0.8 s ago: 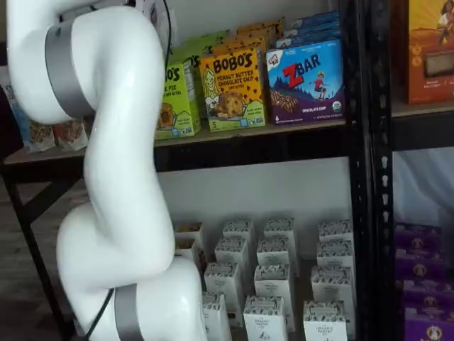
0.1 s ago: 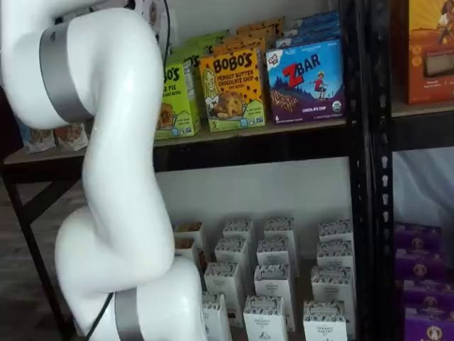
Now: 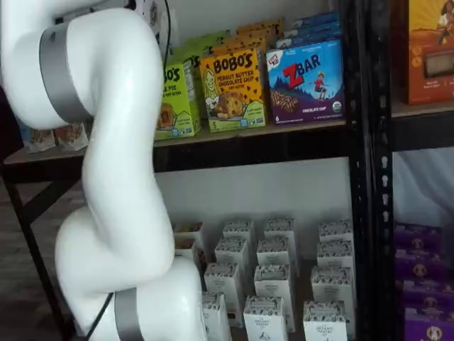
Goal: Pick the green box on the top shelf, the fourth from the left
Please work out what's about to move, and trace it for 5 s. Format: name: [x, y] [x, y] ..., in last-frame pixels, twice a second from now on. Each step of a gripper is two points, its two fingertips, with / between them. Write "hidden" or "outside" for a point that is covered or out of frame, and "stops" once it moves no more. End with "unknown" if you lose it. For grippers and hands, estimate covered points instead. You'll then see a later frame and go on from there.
robot gripper with black fingers: [144, 77]/[154, 60] [155, 77]/[164, 60] [165, 80]/[173, 65] [166, 79]/[174, 65] [164, 77]/[172, 64] [161, 80]/[169, 67] [160, 84]/[167, 72] [160, 85]/[167, 74] [160, 85]/[165, 76] stops

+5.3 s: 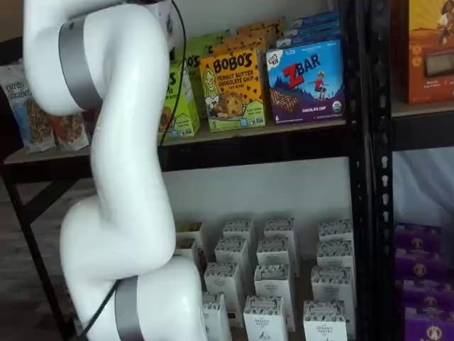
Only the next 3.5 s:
robot gripper with black fingers: [159, 85]/[164, 78] [158, 85]/[163, 78] [157, 83]/[162, 77] [155, 81]/[160, 75] [153, 79]/[158, 73] [151, 77]/[156, 71] [155, 81]/[160, 74] [158, 84]/[164, 76]

